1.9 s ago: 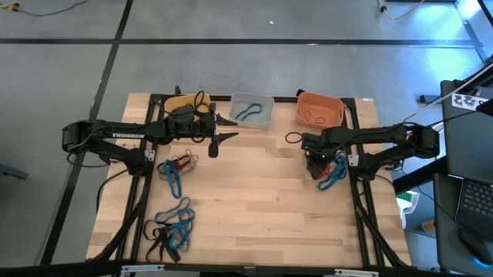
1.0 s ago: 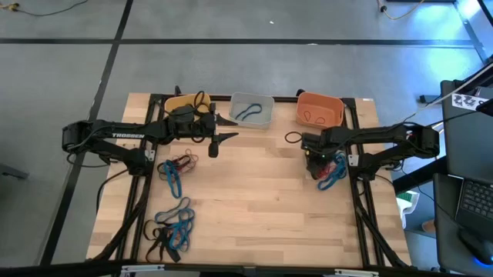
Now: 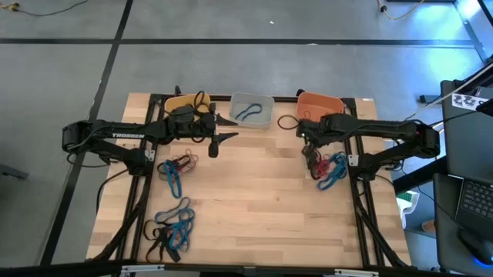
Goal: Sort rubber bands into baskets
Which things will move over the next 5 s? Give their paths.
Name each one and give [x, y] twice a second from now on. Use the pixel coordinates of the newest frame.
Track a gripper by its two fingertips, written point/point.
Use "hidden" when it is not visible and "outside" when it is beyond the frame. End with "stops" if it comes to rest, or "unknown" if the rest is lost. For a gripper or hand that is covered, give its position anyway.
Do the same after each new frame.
thin red rubber band: [317, 155] hidden hidden hidden hidden hidden [310, 116] stops
robot's right gripper: [314, 138]/[314, 138] [314, 111]/[314, 111] [319, 95]/[319, 94] [316, 101]/[317, 101] [316, 113]/[322, 108] [310, 133]/[316, 127] [308, 153]/[313, 147] [309, 166]/[313, 159] [310, 171]/[314, 164] [308, 173]/[313, 166] [305, 171]/[309, 166]

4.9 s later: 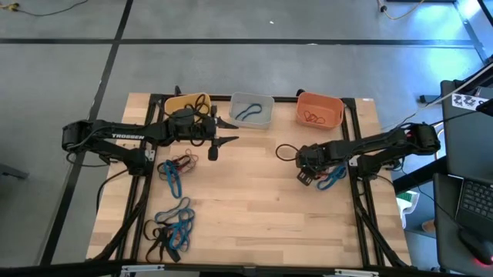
black rubber band: hidden hidden hidden hidden [276, 158] [273, 161] [270, 160] [265, 157] [258, 155] [242, 137] [226, 120]
robot's left gripper: [238, 129]/[239, 137] [238, 129]/[239, 137] [239, 130]/[239, 138] [242, 136]/[241, 145] [255, 140]/[254, 149] [268, 146]/[267, 154] [268, 149]/[267, 157] [268, 150]/[267, 154] [267, 144]/[267, 144] [249, 118]/[249, 119] [223, 91]/[223, 92]
robot's right gripper: [304, 171]/[309, 165] [305, 166]/[306, 166] [298, 156]/[298, 156] [280, 154]/[280, 153] [271, 151]/[271, 150] [265, 156]/[265, 156] [263, 156]/[263, 156] [264, 157]/[264, 157] [266, 159]/[266, 154] [288, 145]/[292, 137] [294, 143]/[299, 135]

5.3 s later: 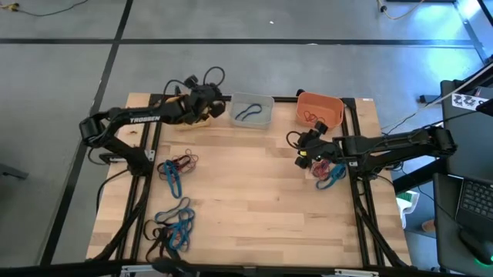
black rubber band: [216, 110] [209, 111] [201, 111] [197, 113] [191, 113] hidden [191, 113] stops
robot's left gripper: [212, 87]/[212, 87] [200, 79]/[201, 80] [191, 91]/[191, 91] [190, 95]/[194, 98] [196, 110]/[200, 114] [232, 122]/[233, 127] [240, 132]/[241, 138] stops
robot's right gripper: [294, 143]/[299, 135] [294, 143]/[299, 135] [293, 143]/[298, 135] [292, 142]/[297, 134] [292, 142]/[297, 134] [292, 144]/[296, 136] [298, 153]/[302, 145] [303, 163]/[305, 155] [304, 170]/[305, 162] [301, 168]/[301, 160] [298, 163]/[298, 162]

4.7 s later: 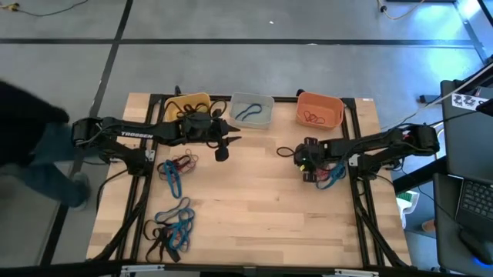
black rubber band: hidden hidden [279, 152] [270, 152] [262, 152] [261, 154] [259, 154] [248, 146] [225, 127] hidden hidden
robot's left gripper: [240, 131]/[241, 137] [240, 131]/[241, 137] [240, 131]/[241, 137] [250, 140]/[250, 147] [257, 148]/[256, 155] [258, 152]/[257, 159] [258, 155]/[258, 155] [255, 148]/[255, 148] [234, 123]/[234, 123] [204, 105]/[205, 105] [199, 106]/[200, 107]
robot's right gripper: [300, 166]/[301, 161] [293, 161]/[293, 160] [275, 156]/[275, 155] [263, 153]/[263, 152] [259, 156]/[259, 155] [258, 156]/[258, 156] [258, 157]/[258, 156] [267, 159]/[267, 152] [285, 159]/[286, 151] stops

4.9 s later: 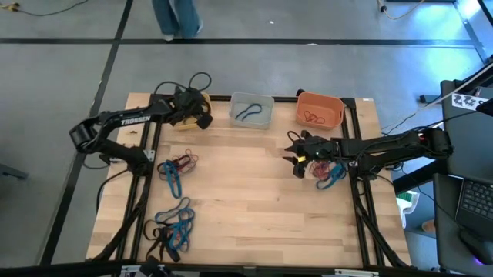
black rubber band: [307, 161] [307, 161] [307, 161] [307, 161] hidden hidden hidden hidden hidden [273, 148] [265, 149]
robot's left gripper: [200, 106]/[200, 107] [194, 108]/[199, 112] [214, 118]/[217, 123] [238, 130]/[240, 136] [250, 143]/[251, 149] [250, 143]/[251, 149] [250, 143]/[251, 149] [250, 143]/[251, 149] [252, 141]/[252, 148] [254, 141]/[255, 148] [256, 143]/[256, 149]
robot's right gripper: [283, 158]/[285, 150] [283, 157]/[285, 150] [283, 157]/[285, 150] [283, 157]/[285, 150] [294, 160]/[296, 153] [310, 156]/[314, 150] [309, 157]/[312, 152] [306, 154]/[306, 153] [289, 148]/[289, 148] [274, 151]/[274, 151] [264, 151]/[264, 151]

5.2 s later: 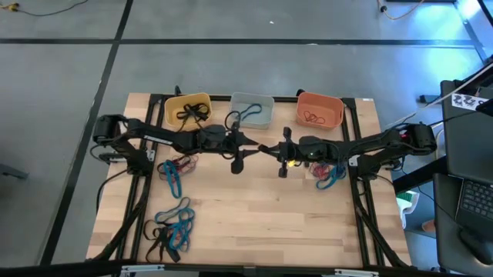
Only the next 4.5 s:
black rubber band: [263, 148] [262, 148] [262, 148] [252, 144] [238, 135] [225, 123] [213, 112] [206, 109] [203, 110] [199, 111]
robot's left gripper: [259, 145]/[259, 151] [264, 147]/[264, 152] [264, 149]/[264, 149] [254, 142]/[254, 143] [240, 131]/[240, 132] [226, 114]/[226, 115] [206, 99]/[206, 100] [198, 101]/[199, 103] [194, 109]/[199, 113] [201, 129]/[205, 133]
robot's right gripper: [263, 150]/[263, 150] [263, 151]/[263, 150] [263, 156]/[263, 153] [271, 162]/[272, 151] [276, 179]/[275, 169] [268, 184]/[267, 173] stops

